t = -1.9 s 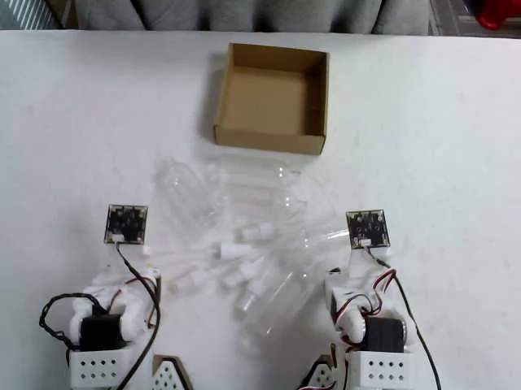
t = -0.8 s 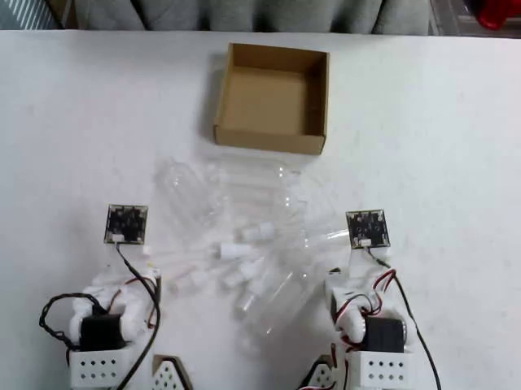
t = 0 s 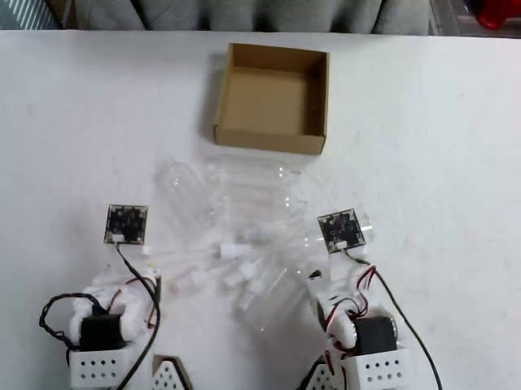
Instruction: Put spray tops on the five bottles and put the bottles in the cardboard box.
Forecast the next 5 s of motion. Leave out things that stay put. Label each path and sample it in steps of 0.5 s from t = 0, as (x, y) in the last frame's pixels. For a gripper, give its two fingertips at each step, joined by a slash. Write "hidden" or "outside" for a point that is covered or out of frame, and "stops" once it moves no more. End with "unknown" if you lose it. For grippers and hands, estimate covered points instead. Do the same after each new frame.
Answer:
left gripper: (137, 265)/(147, 265) (126, 234)/(134, 234) (119, 206)/(127, 206) (135, 178)/(168, 168) (151, 188)/(189, 165) (156, 191)/(190, 163) (147, 197)/(185, 173) (111, 218)/(148, 207) (94, 239)/(129, 231) (91, 257)/(124, 245) (91, 257)/(124, 245)
right gripper: (318, 271)/(328, 268) (347, 264)/(357, 265) (352, 265)/(362, 265) (352, 266)/(361, 266) (352, 266)/(361, 266) (352, 266)/(361, 266) (353, 264)/(363, 264) (361, 255)/(372, 256) (368, 226)/(382, 226) (366, 182)/(383, 181) (330, 139)/(352, 138)

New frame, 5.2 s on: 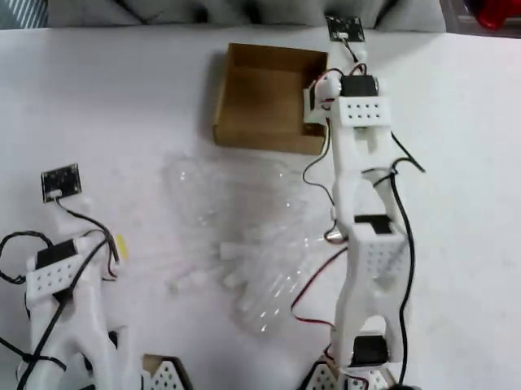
cardboard box: (272, 98) (270, 99) (262, 123) (262, 135) (260, 149) stops
clear plastic bottle: (192, 190) (192, 190) (190, 192) (187, 193) (181, 196) stops
clear plastic bottle: (252, 172) (252, 172) (251, 189) (249, 203) (248, 217) stops
clear plastic bottle: (260, 202) (260, 202) (261, 216) (258, 230) (255, 245) stops
clear plastic bottle: (276, 297) (276, 297) (278, 301) (280, 310) (281, 315) stops
white spray top: (232, 250) (232, 250) (232, 261) (229, 274) (225, 281) (225, 282) hidden hidden hidden hidden hidden
white spray top: (259, 232) (259, 232) (260, 245) (262, 263) (265, 277) (265, 280) hidden hidden hidden hidden hidden
white spray top: (243, 273) (243, 273) (239, 285) (235, 301) (232, 311) (231, 312) (231, 312) (231, 312) hidden hidden hidden
white spray top: (252, 293) (252, 293) (255, 301) (252, 318) (252, 326) stops
left gripper: (91, 257)/(124, 245) (91, 257)/(124, 245) (91, 257)/(124, 246) (91, 257)/(124, 246) (91, 257)/(124, 246) (91, 257)/(124, 246) (74, 261)/(104, 246) (53, 266)/(80, 246) (45, 269)/(71, 247) (45, 271)/(70, 251) (45, 272)/(70, 252)
right gripper: (316, 122)/(340, 120) (311, 130)/(331, 128) (308, 153)/(321, 148) (306, 169)/(319, 165) (305, 183)/(318, 178) (312, 170)/(332, 161) (279, 216)/(294, 200) (237, 278)/(242, 254) (215, 303)/(216, 277) (207, 304)/(207, 278) (200, 299)/(200, 281)

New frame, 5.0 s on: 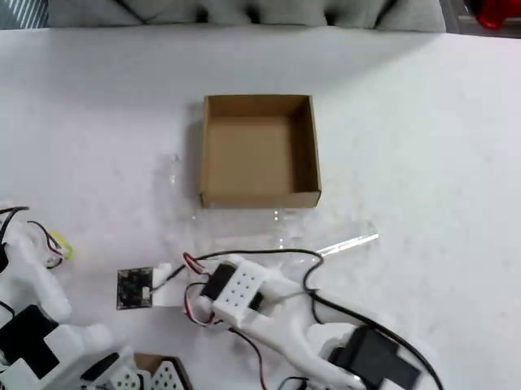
clear plastic bottle: (180, 197) (180, 197) (180, 197) (180, 197) (180, 197) (180, 197) (179, 197) (177, 197) (173, 195) (169, 182) (161, 158)
left gripper: (45, 272)/(70, 252) (45, 272)/(70, 252) (47, 271)/(73, 250) (56, 239)/(89, 222) (91, 204)/(127, 189) (142, 180)/(177, 165) (149, 192)/(188, 173) (156, 203)/(195, 181) (157, 205)/(191, 187) (154, 187)/(188, 179) (148, 174)/(186, 174)
right gripper: (200, 299)/(200, 281) (203, 289)/(204, 274) (290, 253)/(300, 240) (373, 249)/(388, 246) (388, 262)/(405, 264) (384, 264)/(401, 266) (381, 263)/(397, 264) (379, 262)/(395, 262) (379, 262)/(395, 262) (381, 247)/(398, 248) (392, 175)/(414, 173)

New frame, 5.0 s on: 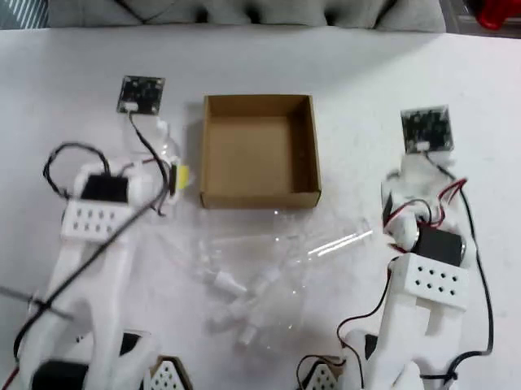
clear plastic bottle: (161, 158) (208, 168) (224, 178) (220, 188) (219, 193) (219, 193) (219, 195) (220, 193) (220, 193) (220, 191) (207, 182)
white spray top: hidden (391, 45) (335, 42) (243, 37) (221, 62) (225, 89) (214, 134) (228, 151) (223, 154) (225, 153) (204, 140)
left gripper: (148, 174)/(186, 174) (202, 155)/(239, 171) (217, 156)/(255, 176) (208, 169)/(248, 187) (208, 172)/(248, 193) (208, 172)/(248, 193) (208, 175)/(248, 196) (208, 173)/(249, 194) (208, 172)/(249, 193) (208, 172)/(250, 191) (190, 164)/(238, 173)
right gripper: (392, 175)/(414, 173) (376, 74)/(408, 78) (311, 34)/(353, 34) (214, 32)/(265, 23) (195, 58)/(237, 46) (203, 83)/(237, 72) (194, 132)/(223, 118) (206, 121)/(258, 89) (213, 104)/(225, 99) (226, 93)/(238, 88) (296, 137)/(307, 135)

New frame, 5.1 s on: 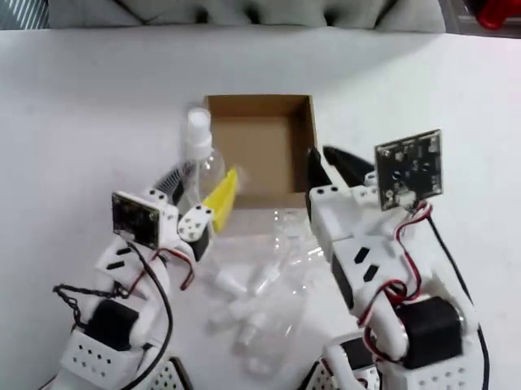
clear plastic bottle: (204, 180) (201, 120) (232, 124) (244, 142) (236, 151) (234, 155) (226, 126) (221, 101) (223, 101) stops
white spray top: (199, 136) (199, 68) (235, 68) (249, 86) (239, 97) (233, 106) (218, 81) (212, 61) (217, 64) (219, 65) (220, 67)
left gripper: (186, 163)/(235, 168) (192, 106)/(234, 111) (222, 115)/(266, 119) (233, 133)/(279, 139) (226, 139)/(273, 146) (223, 143)/(271, 150) (213, 115)/(260, 118) (210, 92)/(250, 92) (214, 94)/(248, 93) stops
right gripper: (313, 148)/(324, 147) (268, 184)/(277, 183) (248, 196)/(256, 192) (238, 208)/(247, 200) (233, 213)/(243, 204) (234, 212)/(244, 204) (249, 197)/(256, 192) (260, 191)/(267, 189) (275, 186)/(283, 184) stops

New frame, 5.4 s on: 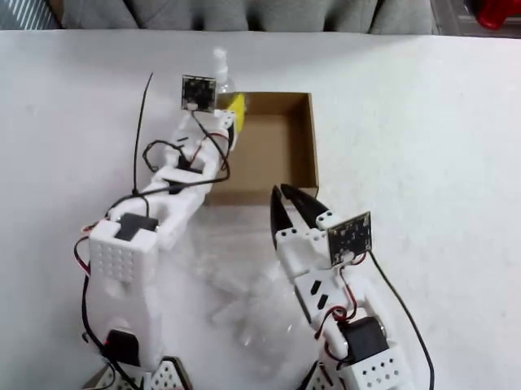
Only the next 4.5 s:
white spray top: (221, 68) (221, 68) (226, 67) (234, 65) (232, 67) (230, 71) stops
left gripper: (212, 95)/(243, 93) (211, 95)/(243, 93) (209, 94)/(246, 94) (208, 94)/(251, 95) (208, 95)/(255, 99) (208, 97)/(262, 105) (202, 101)/(256, 108) (194, 109)/(249, 116) (175, 140)/(232, 147) (140, 182)/(198, 181)

